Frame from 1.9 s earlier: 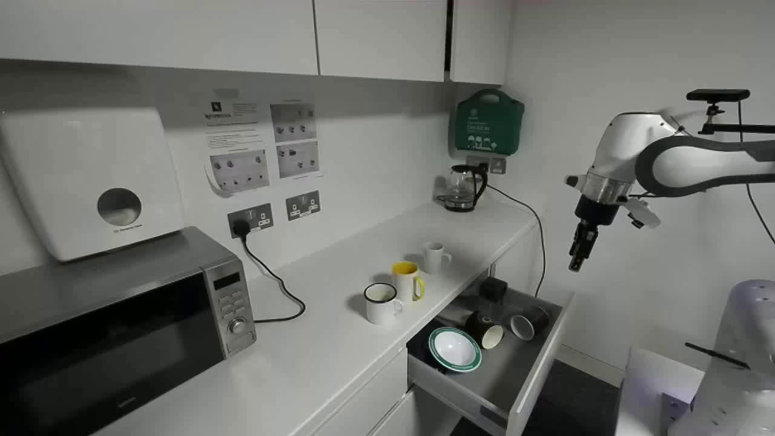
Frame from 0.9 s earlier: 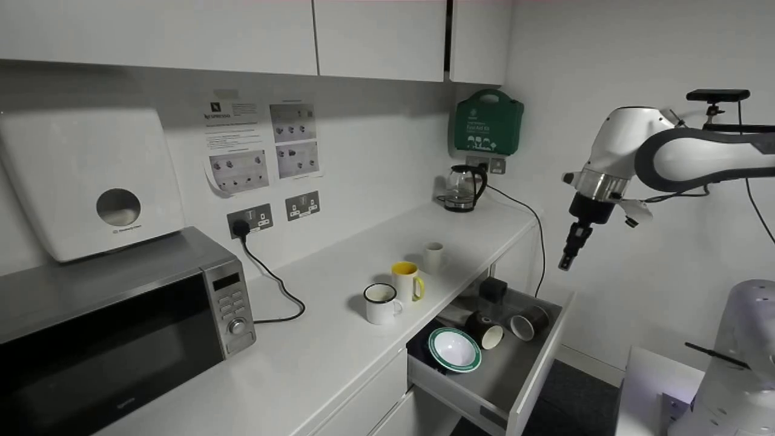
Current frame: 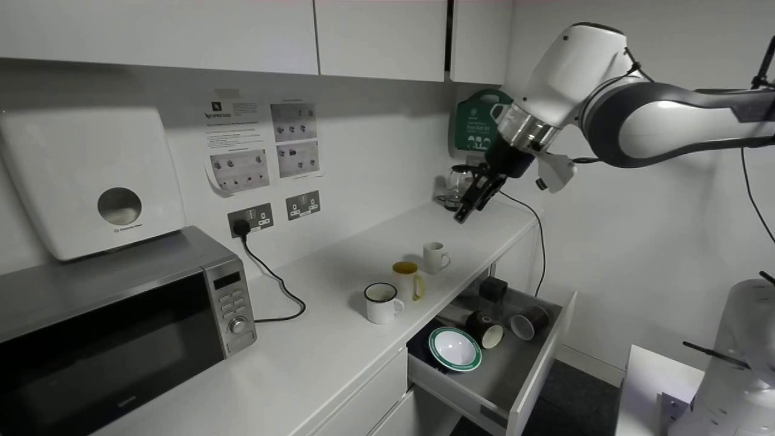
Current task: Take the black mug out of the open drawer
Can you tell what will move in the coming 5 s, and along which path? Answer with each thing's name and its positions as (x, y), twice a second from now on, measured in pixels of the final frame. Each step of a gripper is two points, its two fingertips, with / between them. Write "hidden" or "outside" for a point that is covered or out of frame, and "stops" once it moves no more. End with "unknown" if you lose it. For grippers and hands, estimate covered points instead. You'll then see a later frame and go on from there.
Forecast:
gripper: (475, 208)/(457, 220) (444, 215)/(418, 227) (443, 218)/(417, 230) (442, 219)/(417, 231) (444, 235)/(420, 247) (456, 255)/(433, 268) (476, 276)/(457, 289) (491, 278)/(477, 292) stops

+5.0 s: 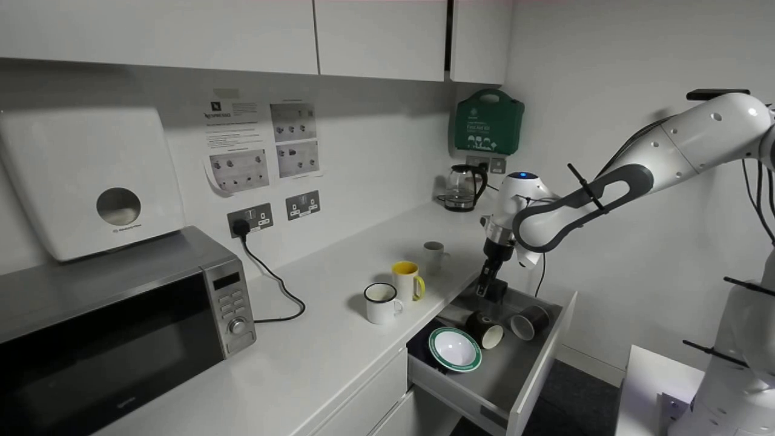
gripper: (490, 280)/(480, 294) (472, 287)/(465, 306) (462, 281)/(462, 306) (468, 285)/(472, 309) (478, 294)/(484, 318) (486, 307)/(496, 332) (486, 305)/(497, 330) (485, 310)/(498, 336) stops

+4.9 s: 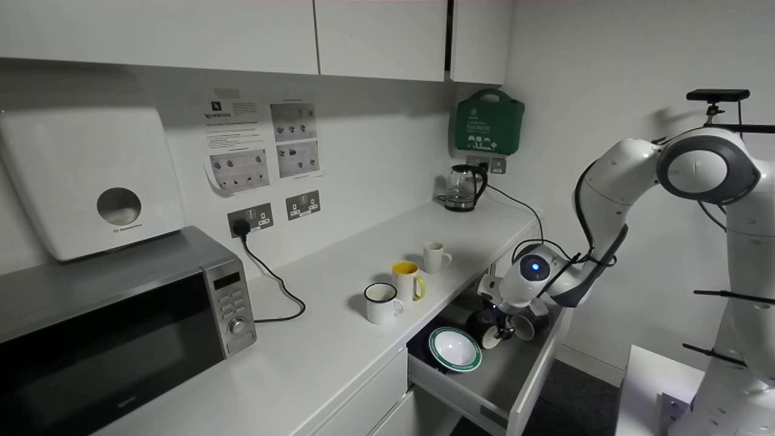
gripper: (482, 311)/(495, 336) (478, 309)/(491, 334) (477, 313)/(490, 337) (478, 313)/(491, 337) (475, 307)/(487, 331) (470, 306)/(482, 331) (470, 314)/(476, 326) (472, 316)/(474, 318) (478, 317)/(479, 320) (489, 319)/(489, 322) (493, 325)/(493, 328)

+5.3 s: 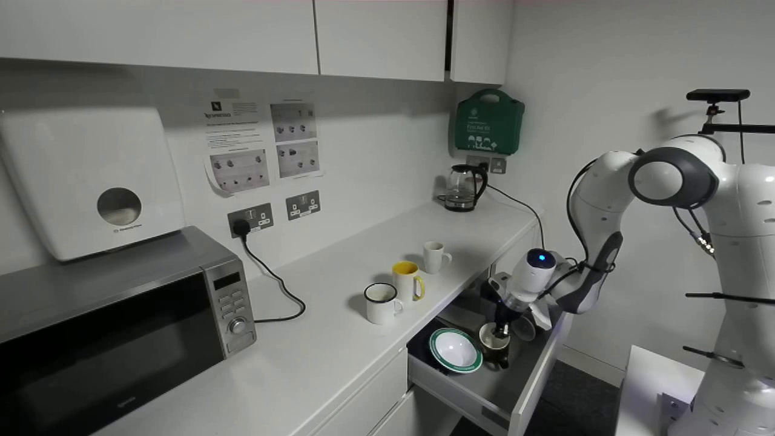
black mug: (494, 343) (485, 345) (478, 331) (480, 316) (488, 301) (494, 288) (500, 273) (503, 264) stops
gripper: (492, 332)/(492, 335) (483, 334)/(483, 336) (477, 322)/(476, 325) (479, 308)/(478, 310) (489, 294)/(488, 296) (497, 281)/(496, 282) (503, 265)/(503, 267) (505, 250)/(504, 252) stops

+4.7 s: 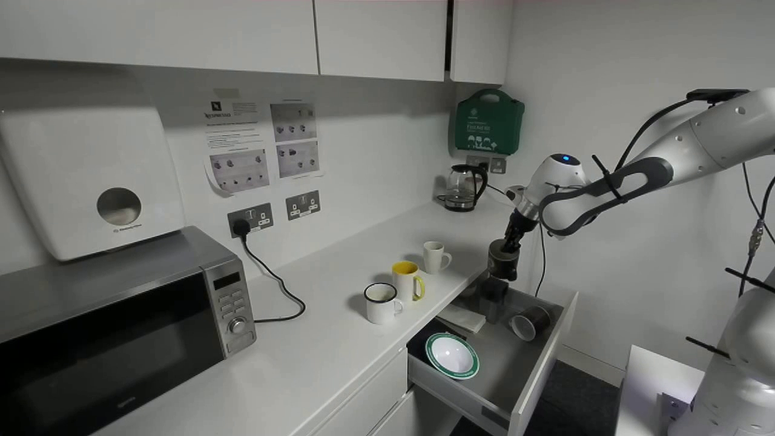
black mug: (504, 260) (504, 260) (504, 265) (503, 263) (498, 250) (485, 240) (478, 240) (472, 242) (474, 246) (478, 249) (480, 249)
gripper: (501, 250)/(501, 252) (501, 250)/(501, 252) (501, 255)/(501, 257) (502, 253)/(502, 255) (498, 240)/(498, 242) (483, 228)/(483, 230) (472, 226)/(472, 228) (468, 231)/(468, 233) (468, 240)/(469, 242) (473, 241)/(474, 242) (475, 241)/(476, 243)

